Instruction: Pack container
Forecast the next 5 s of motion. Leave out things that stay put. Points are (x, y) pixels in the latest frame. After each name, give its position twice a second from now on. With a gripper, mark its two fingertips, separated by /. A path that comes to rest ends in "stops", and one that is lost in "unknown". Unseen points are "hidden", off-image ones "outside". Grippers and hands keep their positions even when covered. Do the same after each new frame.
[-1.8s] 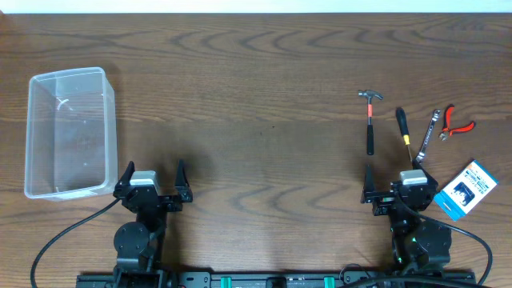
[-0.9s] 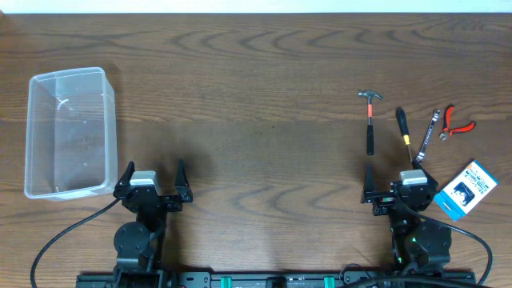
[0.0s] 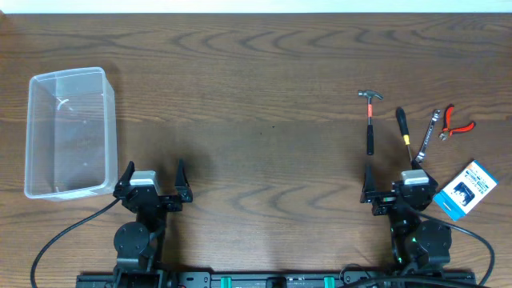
clear plastic container: (70, 133) (70, 133) (70, 133) (70, 133) (70, 133) (70, 133) (81, 132) (116, 125) (136, 125) (150, 125) (164, 126)
robot's left gripper: (136, 162)/(179, 161) (119, 142)/(166, 137) (111, 126)/(161, 119) (78, 103)/(126, 88) (74, 115)/(100, 102) (65, 107)/(86, 92) (87, 118)/(104, 102) (149, 95)/(170, 88) (201, 112)/(222, 112) (175, 92)/(211, 102) (40, 131)/(80, 102)
robot's right gripper: (366, 165)/(411, 161) (367, 156)/(404, 156) (356, 143)/(398, 139) (349, 128)/(379, 124) (348, 135)/(377, 131) (348, 142)/(377, 138) (348, 147)/(378, 143) (348, 146)/(378, 142) (349, 141)/(380, 137) (349, 136)/(383, 131) (361, 135)/(370, 133)

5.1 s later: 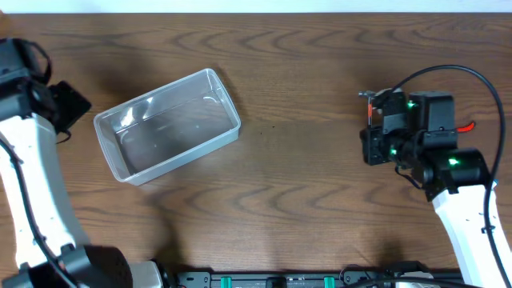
clear plastic container: (167, 126) (167, 126) (176, 124) (200, 120) (221, 120) (236, 121) (244, 121) (253, 124) (258, 125) (260, 127) (261, 128)
robot's left gripper: (35, 142)/(71, 110) (52, 157)/(81, 130) (72, 158)/(98, 132) (100, 129)/(126, 108) (138, 117)/(167, 102) (138, 117)/(168, 103) (139, 118)/(168, 103) (139, 118)/(168, 103) (139, 119)/(168, 104) (127, 114)/(161, 101) (84, 121)/(132, 109)
robot's right gripper: (359, 134)/(359, 134) (323, 100)/(323, 100) (324, 108)/(324, 108) (315, 88)/(315, 88) (272, 99)/(272, 99) (286, 116)/(286, 116) (304, 131)/(304, 131) (316, 134)/(316, 134) (309, 150)/(310, 150) (299, 118)/(315, 115) (392, 60)/(436, 72)

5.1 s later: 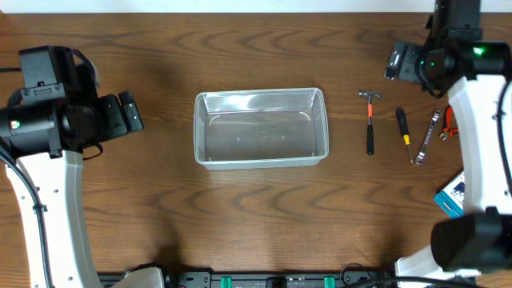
small claw hammer: (370, 122) (370, 122) (370, 122) (370, 122) (370, 122) (370, 112) (360, 98) (293, 103) (284, 130) (281, 138) (281, 138)
robot's right gripper: (390, 68)/(434, 78) (366, 102)/(403, 103) (359, 108)/(392, 108) (358, 112)/(385, 112) (365, 112)/(371, 112) (368, 112)/(370, 112) (360, 69)/(362, 69) (281, 99)/(282, 97) (271, 132)/(271, 130) (265, 136)/(274, 110) (405, 61)/(456, 52)

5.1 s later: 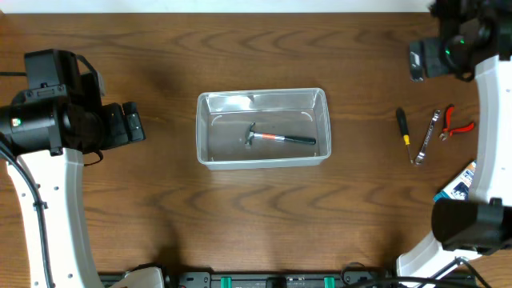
black and yellow screwdriver: (405, 134) (405, 134) (404, 135) (403, 135) (402, 135) hidden hidden hidden (267, 158) (268, 156) (268, 152)
robot's right gripper: (414, 70)/(464, 63) (393, 117)/(432, 111) (384, 129)/(418, 121) (385, 131)/(410, 126) (393, 130)/(402, 129) (393, 131)/(398, 130) (326, 53)/(331, 49) (258, 126)/(259, 121) (260, 140)/(265, 123) (351, 49)/(400, 30) (438, 97)/(478, 122)

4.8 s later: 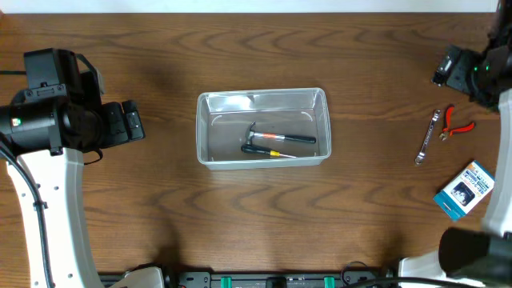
silver wrench: (428, 137) (428, 137) (428, 137) (426, 137) (425, 137) (423, 137) (422, 136) (416, 122) (364, 72) (254, 102) (257, 128)
robot's right gripper: (444, 79)/(490, 102) (420, 118)/(456, 138) (403, 129)/(437, 146) (400, 131)/(433, 147) (404, 135)/(428, 147) (409, 140)/(421, 146) (414, 142)/(417, 144) (413, 142)/(415, 143) (340, 64)/(343, 63) (265, 117)/(265, 115) (273, 136)/(274, 125)

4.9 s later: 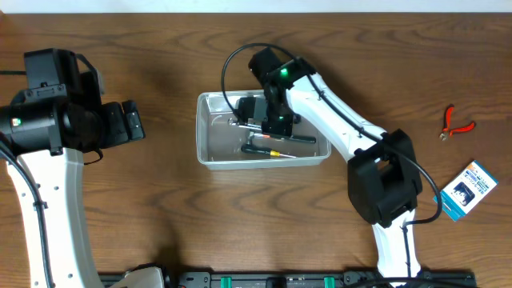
red-handled pliers: (455, 124) (455, 124) (455, 124) (455, 124) (455, 124) (454, 124) (452, 125) (436, 124) (365, 110) (294, 96) (267, 113)
robot's right gripper: (271, 133)/(272, 129) (275, 131)/(278, 115) (408, 47)/(429, 45) (447, 91)/(468, 100) (438, 117)/(458, 126) (433, 120)/(454, 129) (439, 123)/(448, 126) (441, 124)/(442, 124) (419, 101)/(421, 102) (296, 78)/(297, 76) (266, 131)/(266, 129)

